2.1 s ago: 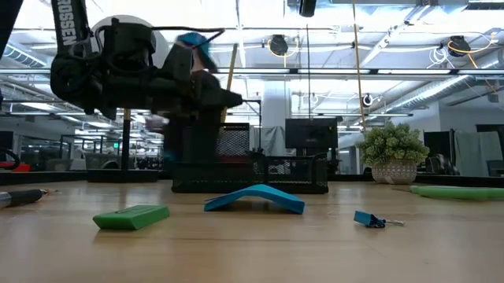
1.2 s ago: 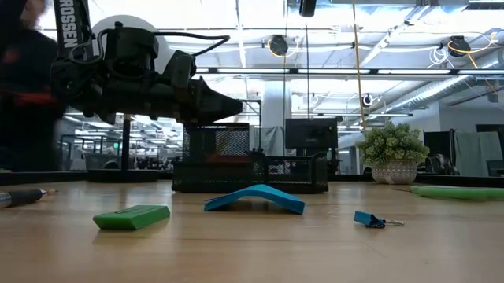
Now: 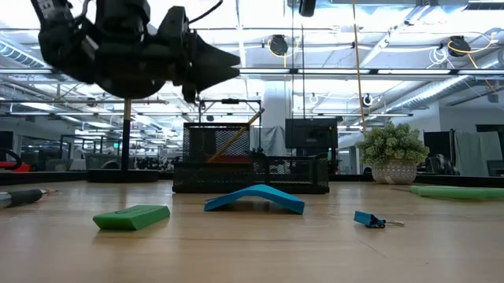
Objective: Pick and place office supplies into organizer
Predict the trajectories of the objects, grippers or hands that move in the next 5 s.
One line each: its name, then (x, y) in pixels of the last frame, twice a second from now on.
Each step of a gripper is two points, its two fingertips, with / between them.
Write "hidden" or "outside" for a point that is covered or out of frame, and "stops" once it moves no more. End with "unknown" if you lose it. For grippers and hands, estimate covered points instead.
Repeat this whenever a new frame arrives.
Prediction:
robot's left gripper: (239, 70)/(239, 60) (229, 32)/(229, 21) (211, 1)/outside outside outside outside (58, 36)/(64, 25) (15, 26)/(22, 18) (34, 21)/(42, 11) outside outside

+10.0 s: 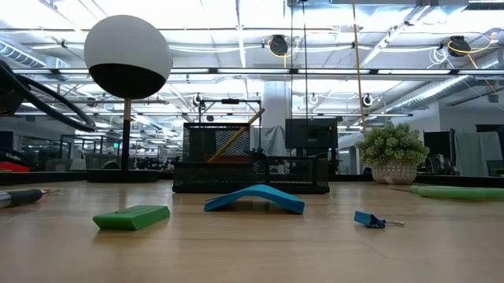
orange pencil: (25, 192) (30, 189) (38, 166) (43, 122) (50, 76) (63, 36) hidden hidden hidden hidden hidden
robot's left gripper: outside outside outside outside outside (54, 10)/(54, 10) outside outside outside outside outside

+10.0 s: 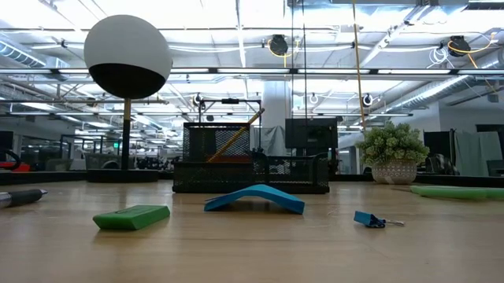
orange pencil: hidden hidden hidden (191, 9) (204, 37) (216, 64) (227, 88) (229, 97) (226, 102) (218, 121) (209, 144)
robot's right gripper: outside outside outside outside (201, 32)/(202, 33) (214, 68)/(214, 68) (223, 88)/(224, 89) (224, 94)/(224, 95) (222, 105)/(223, 106) (221, 111)/(223, 112) (222, 116)/(225, 117)

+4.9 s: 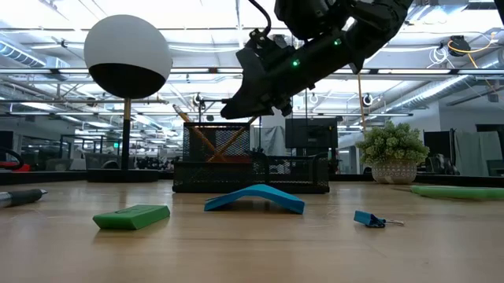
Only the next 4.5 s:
robot's right gripper: (222, 116)/(225, 118) (214, 97)/(219, 101) (226, 34)/(230, 40) outside/(254, 5) outside outside (331, 4)/(332, 10) (336, 20)/(339, 25) (392, 57)/(395, 57) (408, 84)/(412, 85)

